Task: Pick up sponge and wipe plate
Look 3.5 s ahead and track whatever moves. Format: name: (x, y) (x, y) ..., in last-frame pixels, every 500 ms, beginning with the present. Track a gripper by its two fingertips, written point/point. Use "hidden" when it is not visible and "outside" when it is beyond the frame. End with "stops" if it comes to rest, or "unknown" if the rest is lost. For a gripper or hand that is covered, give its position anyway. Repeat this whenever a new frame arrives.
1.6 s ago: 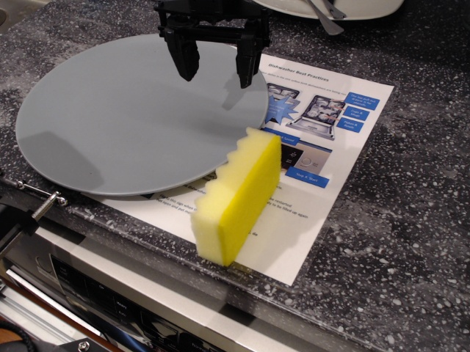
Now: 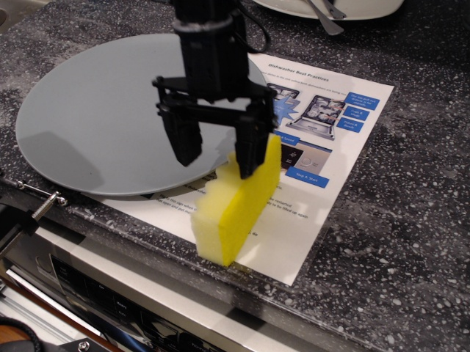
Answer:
yellow sponge: (236, 196) (236, 196) (241, 163) (231, 123) (208, 105) (184, 110) (162, 90) (142, 84)
robot gripper: (186, 165)/(245, 177) (204, 201)/(264, 214) (218, 171)/(261, 182) (212, 129)/(245, 138) (191, 111)/(219, 119) (168, 114)/(194, 121) (146, 96)/(172, 101) (128, 89)/(152, 95)

